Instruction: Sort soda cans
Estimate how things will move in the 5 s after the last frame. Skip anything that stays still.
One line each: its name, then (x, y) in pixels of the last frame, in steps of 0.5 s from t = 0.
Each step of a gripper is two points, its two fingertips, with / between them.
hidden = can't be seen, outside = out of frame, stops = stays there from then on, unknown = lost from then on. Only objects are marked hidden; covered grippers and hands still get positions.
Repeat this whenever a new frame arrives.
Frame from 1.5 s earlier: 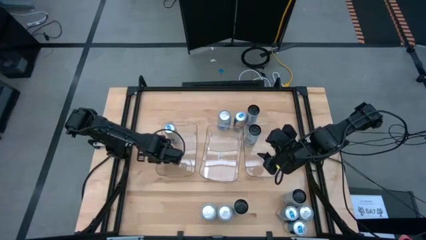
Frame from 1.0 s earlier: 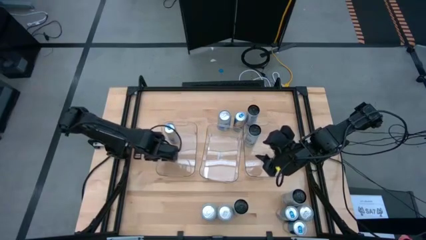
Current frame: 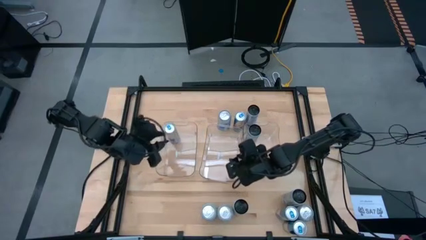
robot's left gripper: (166, 133)/(169, 140) (164, 136)/(166, 142) (166, 139)/(168, 145) (166, 144)/(168, 150) stops
robot's right gripper: (230, 159)/(236, 156) (224, 147)/(224, 147) (216, 134)/(216, 134) (209, 127)/(209, 127) (208, 128)/(208, 128) (209, 127)/(209, 127) (211, 127)/(211, 127) (209, 129)/(209, 129) (206, 127)/(206, 127) (208, 124)/(208, 124) (211, 116)/(211, 116)

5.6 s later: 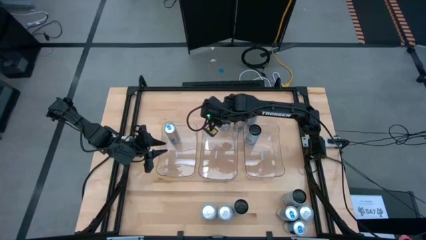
silver soda can: (224, 121) hidden hidden (224, 121) (224, 121) (225, 120) (226, 117) hidden hidden (213, 139) (213, 139)
robot's right gripper: (215, 117)/(217, 115) (228, 115)/(238, 104) (225, 117)/(237, 104) (220, 111)/(233, 102) (220, 118)/(231, 109) (221, 121)/(229, 113) (221, 111)/(229, 103) (215, 117)/(225, 109) (211, 137)/(220, 127) (209, 140)/(218, 131) (207, 141)/(216, 131)

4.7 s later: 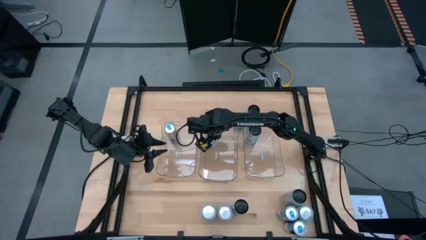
robot's right gripper: (208, 141)/(217, 131) (207, 141)/(216, 131) (206, 140)/(216, 130) (205, 140)/(217, 129) (211, 127)/(225, 115) (235, 96)/(252, 89) (251, 101)/(267, 92) (253, 113)/(263, 101) (250, 117)/(257, 104) (250, 118)/(256, 106) (253, 113)/(258, 105)

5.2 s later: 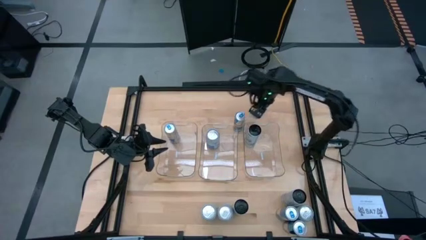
silver can with black top: (260, 107) (280, 105) (274, 124) (270, 131) (267, 135) stops
robot's right gripper: (259, 108)/(264, 100) (283, 104)/(292, 100) (278, 122)/(287, 117) (278, 131)/(287, 126) (269, 138)/(278, 133) (264, 136)/(274, 131) (263, 133)/(273, 127) (263, 134)/(273, 128) (264, 134)/(274, 127) (265, 134)/(278, 126) (234, 100)/(246, 93)

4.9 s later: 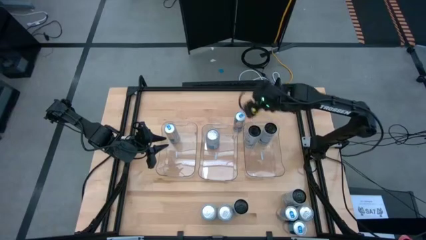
slim blue and red can: (239, 121) (239, 121) (239, 121) (239, 121) (241, 118) (243, 111) (245, 133) (246, 161) (252, 188) (264, 201) hidden
robot's right gripper: (246, 104)/(260, 97) (233, 109)/(245, 100) (235, 115)/(246, 106) (234, 120)/(245, 112) (236, 121)/(244, 115) (240, 115)/(247, 109) (247, 90)/(255, 85) (242, 137)/(247, 131) (256, 188)/(265, 184) (267, 202)/(279, 199) (260, 200)/(271, 198)

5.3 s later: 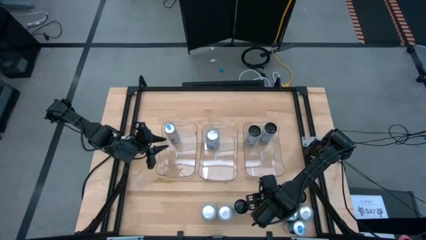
slim blue and red can: hidden hidden (262, 199) (262, 199) (262, 199) (262, 199) (262, 199) hidden hidden hidden (248, 171)
robot's left gripper: (167, 140)/(169, 146) (167, 140)/(169, 146) (167, 140)/(169, 146) (168, 141)/(170, 147) (165, 134)/(171, 143) (167, 134)/(174, 144) (173, 142)/(178, 151) (174, 145)/(179, 155) stops
robot's right gripper: (259, 200)/(272, 198) (258, 201)/(272, 199) (259, 199)/(279, 196) (257, 199)/(275, 190) (252, 193)/(267, 180) (243, 204)/(257, 188) (256, 199)/(271, 185) (259, 202)/(275, 190) (264, 200)/(273, 193) (267, 193)/(276, 187) (224, 162)/(231, 154)

